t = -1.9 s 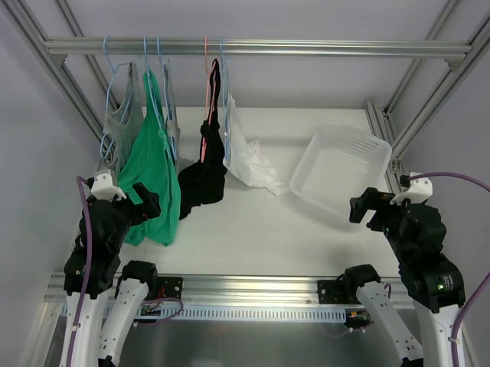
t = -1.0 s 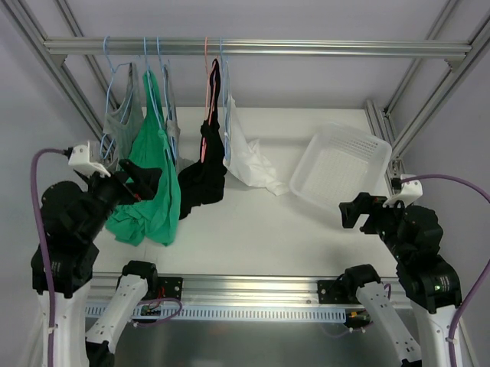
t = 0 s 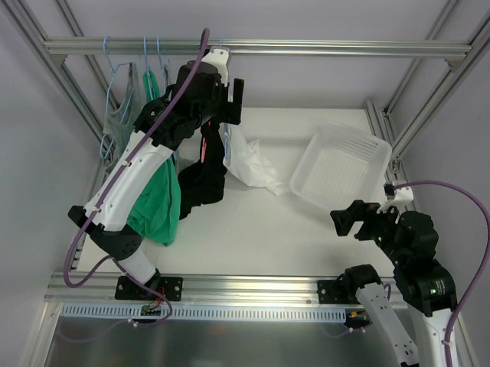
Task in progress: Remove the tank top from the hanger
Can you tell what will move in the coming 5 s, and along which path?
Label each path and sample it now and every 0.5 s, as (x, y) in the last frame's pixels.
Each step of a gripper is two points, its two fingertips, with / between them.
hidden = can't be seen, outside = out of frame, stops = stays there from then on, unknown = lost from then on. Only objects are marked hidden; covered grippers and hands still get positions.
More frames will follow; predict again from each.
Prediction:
white tank top: (250, 158) (250, 158) (249, 157) (248, 163) (236, 163) (232, 175) (234, 196) (236, 206) (242, 205) (248, 208) (244, 217)
light blue wire hanger: (226, 103) (226, 103) (230, 99) (229, 96) (227, 95) (221, 123) (228, 173) (231, 195) (236, 198) (242, 194) (270, 138)
robot's left gripper: (214, 103)/(240, 108) (220, 104)/(233, 106) (227, 102)/(228, 102) (229, 97)/(229, 97) (229, 100)/(230, 100) (219, 123)/(220, 123) (226, 189)/(226, 189) (226, 196)/(226, 197) (226, 199)/(226, 199) (227, 205)/(227, 205) (243, 154)/(244, 154)
robot's right gripper: (333, 211)/(360, 210) (330, 216)/(357, 214) (329, 217)/(355, 215) (328, 217)/(354, 215) (327, 217)/(352, 215) (310, 196)/(332, 193) (282, 180)/(296, 173) (277, 177)/(281, 174) (292, 170)/(292, 170) (312, 166)/(312, 166) (302, 189)/(302, 189)

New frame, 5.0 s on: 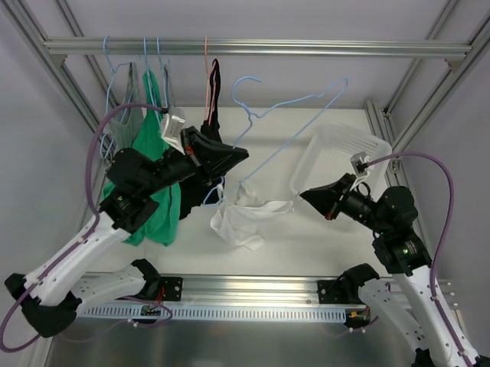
white tank top: (244, 218) (253, 212) (248, 222) (250, 224) (250, 224) (250, 224) (250, 224) (250, 224) (250, 224) (253, 225) (276, 181)
light blue wire hanger: (272, 134) (307, 73) (244, 71) (216, 119) (223, 135) (233, 95) (228, 99) (222, 100) (223, 98) (233, 100) (230, 101)
robot's left gripper: (248, 151)/(249, 152) (280, 111)/(281, 111) (237, 108)/(238, 108) (210, 146)/(211, 146) (225, 134)/(226, 134) (236, 95)/(236, 95) (238, 104)/(239, 104) (212, 114)/(242, 114) (168, 147)/(195, 154) (151, 187)/(179, 196) (146, 195)/(175, 201)
robot's right gripper: (301, 192)/(301, 192) (299, 234)/(299, 234) (301, 236)/(301, 236) (288, 235)/(299, 227) (286, 224)/(299, 216) (286, 224)/(300, 216) (279, 223)/(293, 216) (263, 213)/(281, 206) (237, 224)/(255, 209) (245, 220)/(246, 220) (266, 178)/(267, 178)

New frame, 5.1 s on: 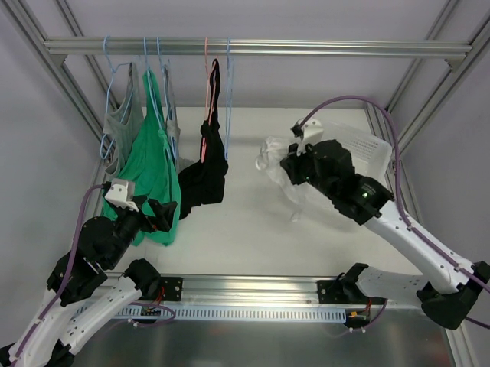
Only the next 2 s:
white tank top: (283, 167) (329, 156) (336, 177) stops
robot's left gripper: (146, 195)/(175, 201) (139, 196)/(168, 199) (129, 195)/(159, 191) (120, 197)/(150, 187) (127, 198)/(156, 191)
robot's right gripper: (284, 161)/(285, 161) (334, 134)/(335, 134) (332, 145)/(360, 149) (361, 186)/(395, 190) (356, 212)/(389, 213)

